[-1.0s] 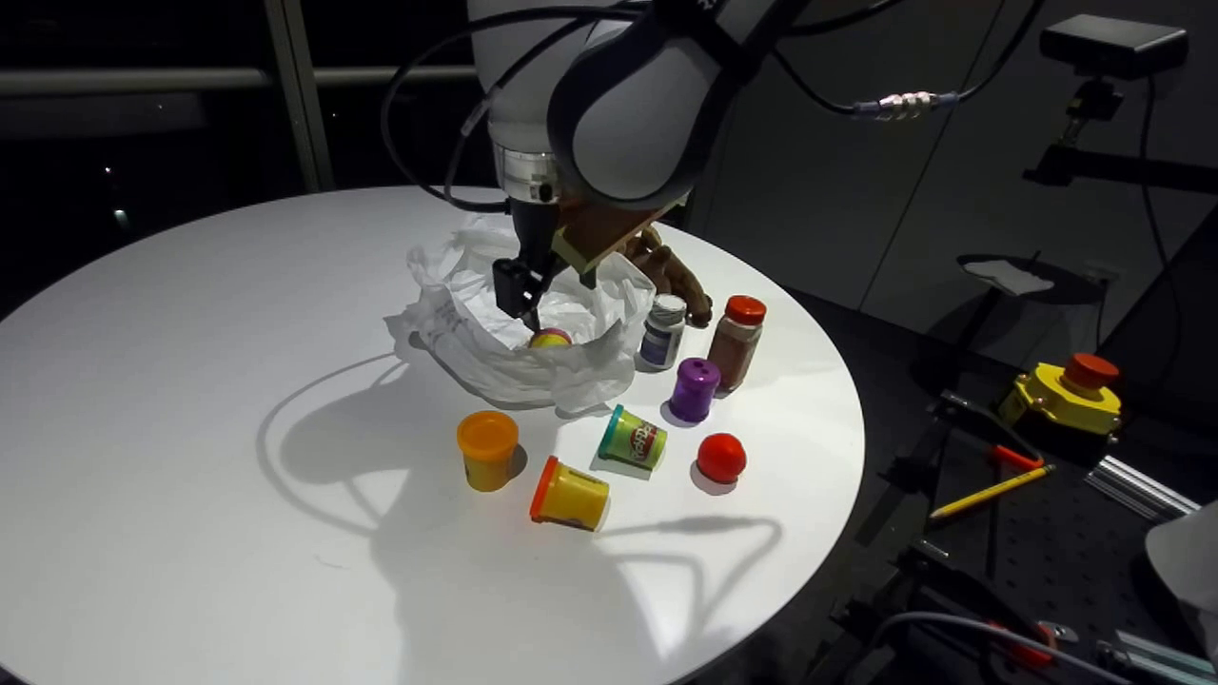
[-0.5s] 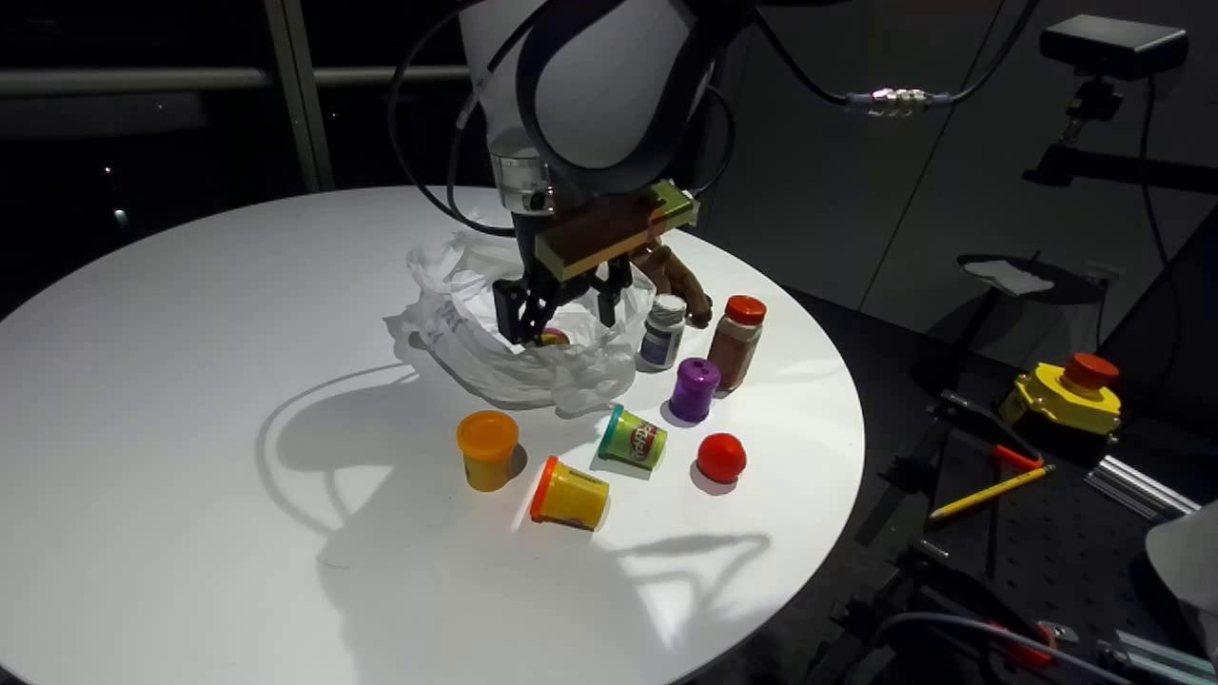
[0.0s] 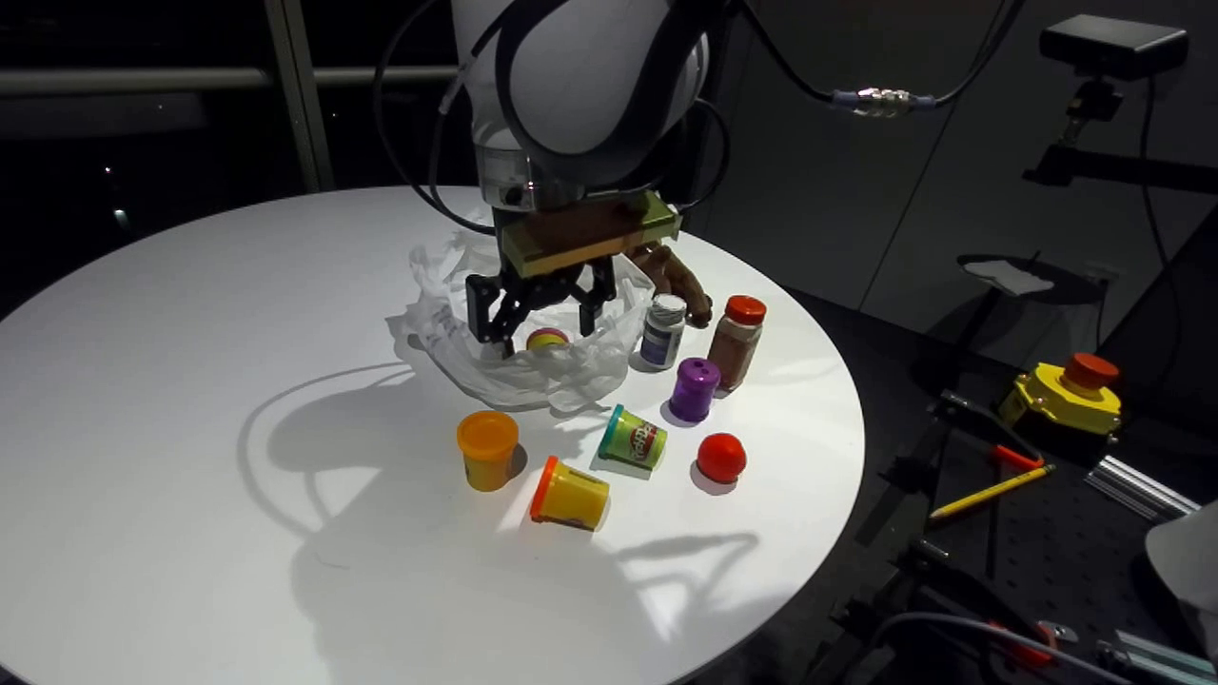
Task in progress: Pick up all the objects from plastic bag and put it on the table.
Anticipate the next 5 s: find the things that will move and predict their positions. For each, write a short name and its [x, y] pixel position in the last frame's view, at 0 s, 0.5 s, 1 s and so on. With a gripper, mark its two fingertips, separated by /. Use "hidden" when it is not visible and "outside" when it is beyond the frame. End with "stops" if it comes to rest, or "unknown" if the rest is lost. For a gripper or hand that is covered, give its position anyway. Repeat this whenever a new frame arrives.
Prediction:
yellow play-doh tub with pink lid: [548, 348] [546, 348] [545, 324] [541, 242] [581, 229] [715, 353] [772, 497] [740, 561] [682, 496] [622, 449] [565, 445]
gripper: [584, 336]/[514, 363] [577, 349]/[515, 370] [563, 347]/[532, 356] [553, 253]/[521, 258] [601, 225]/[566, 232] [754, 354]/[738, 377] [804, 490]/[803, 529] [770, 552]/[771, 599] [705, 457]/[701, 492] [648, 441]/[636, 471] [586, 435]/[568, 464]

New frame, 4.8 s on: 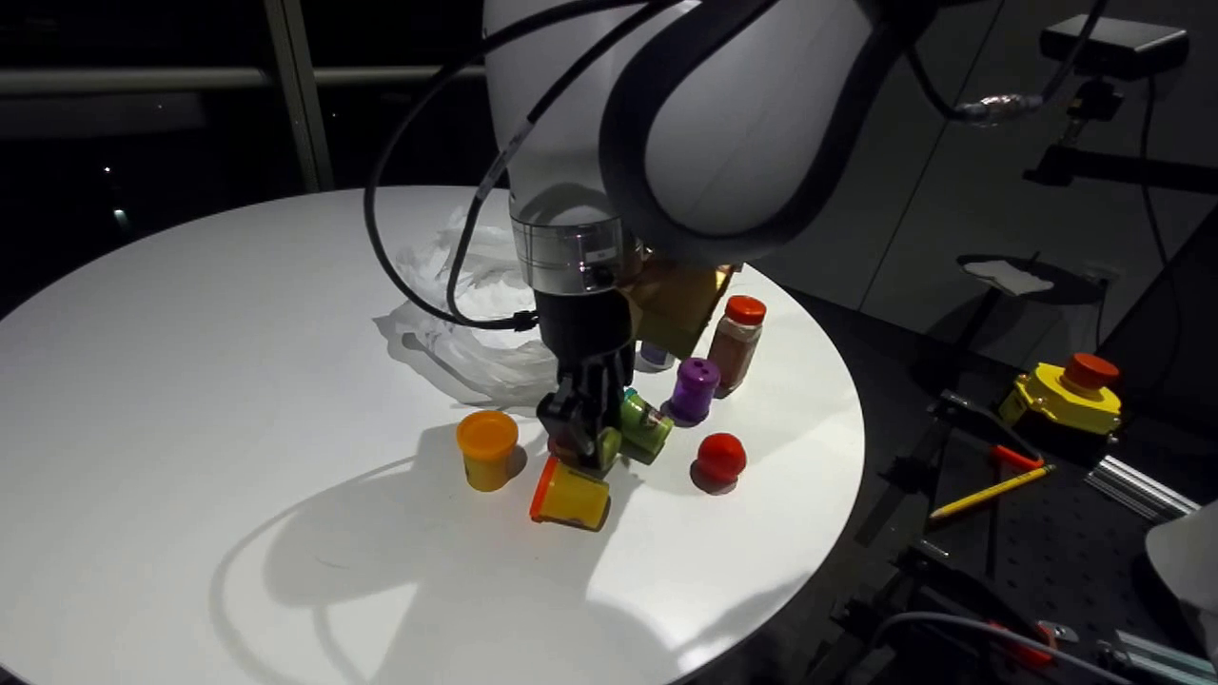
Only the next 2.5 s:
yellow play-doh tub with pink lid: [584, 443] [536, 447] [495, 449] [482, 448] [474, 447] [472, 447]
play-doh tub with orange lid: [487, 449] [475, 453] [440, 462] [405, 460] [394, 454] [398, 451]
gripper: [610, 434]/[594, 462] [563, 438]/[543, 467] [523, 440]/[500, 469] [503, 423]/[461, 473] [498, 333]/[437, 387] [575, 269]/[516, 317]

